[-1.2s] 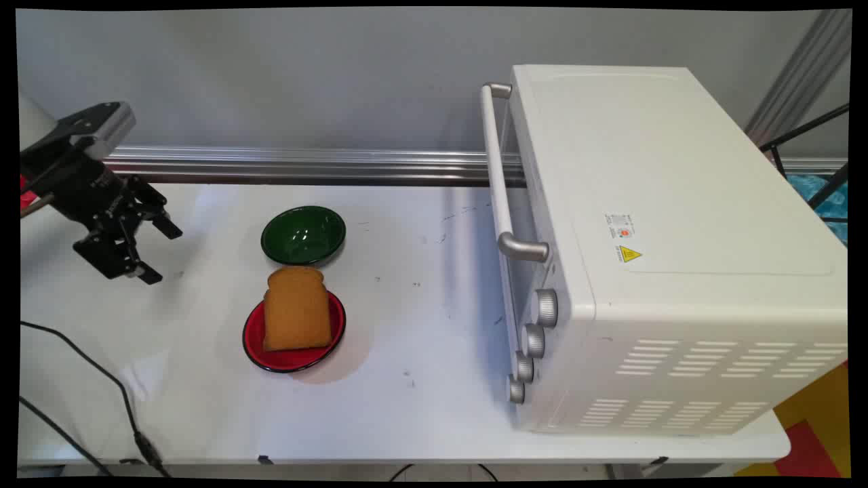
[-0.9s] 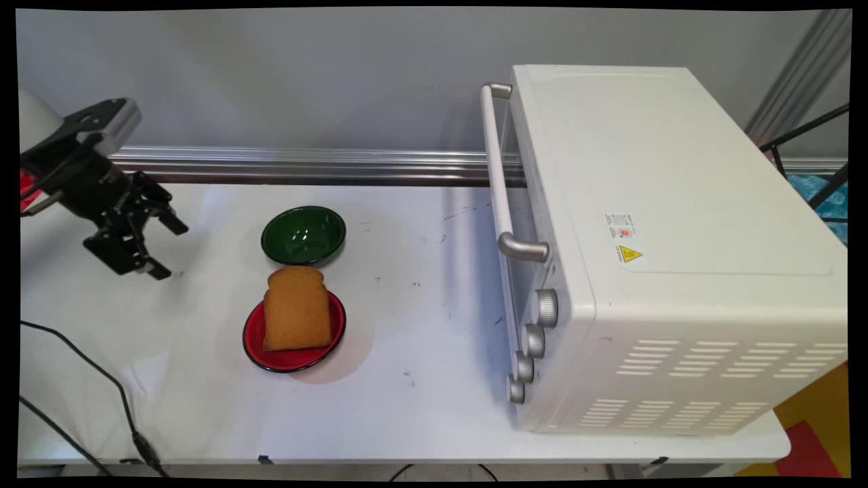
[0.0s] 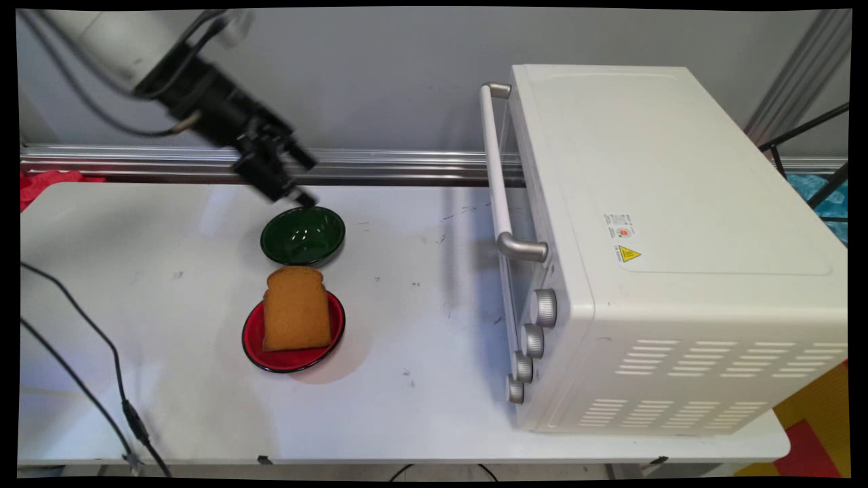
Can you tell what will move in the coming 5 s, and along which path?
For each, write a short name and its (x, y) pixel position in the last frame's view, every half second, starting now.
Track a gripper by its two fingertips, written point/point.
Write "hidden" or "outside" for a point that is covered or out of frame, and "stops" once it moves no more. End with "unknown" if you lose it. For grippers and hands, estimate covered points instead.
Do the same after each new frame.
white oven door with handle: (511, 222) (511, 222) (511, 222) (511, 222) (511, 222) (511, 222) (511, 222) (511, 222) (507, 222) (491, 220) (467, 226)
black robot gripper: (312, 205)/(313, 165) (383, 168)/(377, 130) (426, 147)/(418, 113) (447, 138)/(445, 119) (461, 133)/(456, 120) (486, 135)/(479, 123) (503, 143)/(493, 129) (509, 153)/(501, 140) (506, 163)/(498, 149) (480, 175)/(473, 161) (438, 192)/(433, 179)

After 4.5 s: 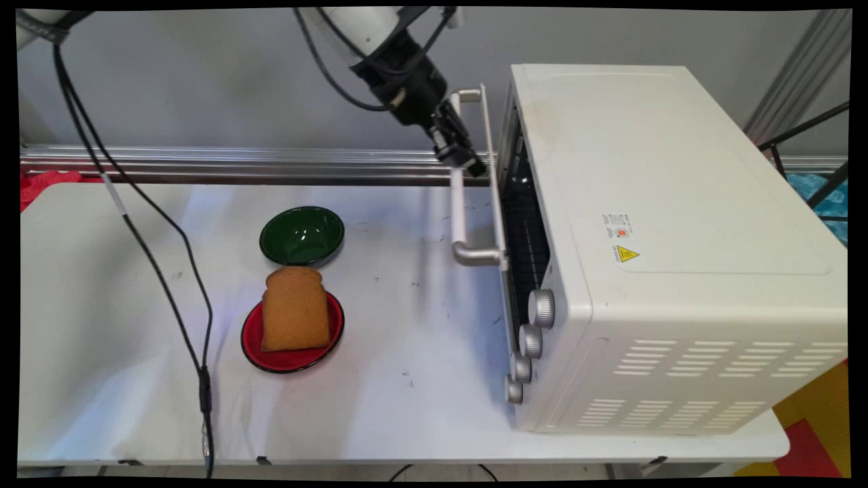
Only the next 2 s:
white oven door with handle: (492, 220) (469, 226) (448, 234) (436, 244) (431, 249)
black robot gripper: (483, 174)/(476, 160) (440, 191)/(435, 178) (406, 208)/(402, 194) (388, 221)/(386, 206) (381, 226)/(380, 210)

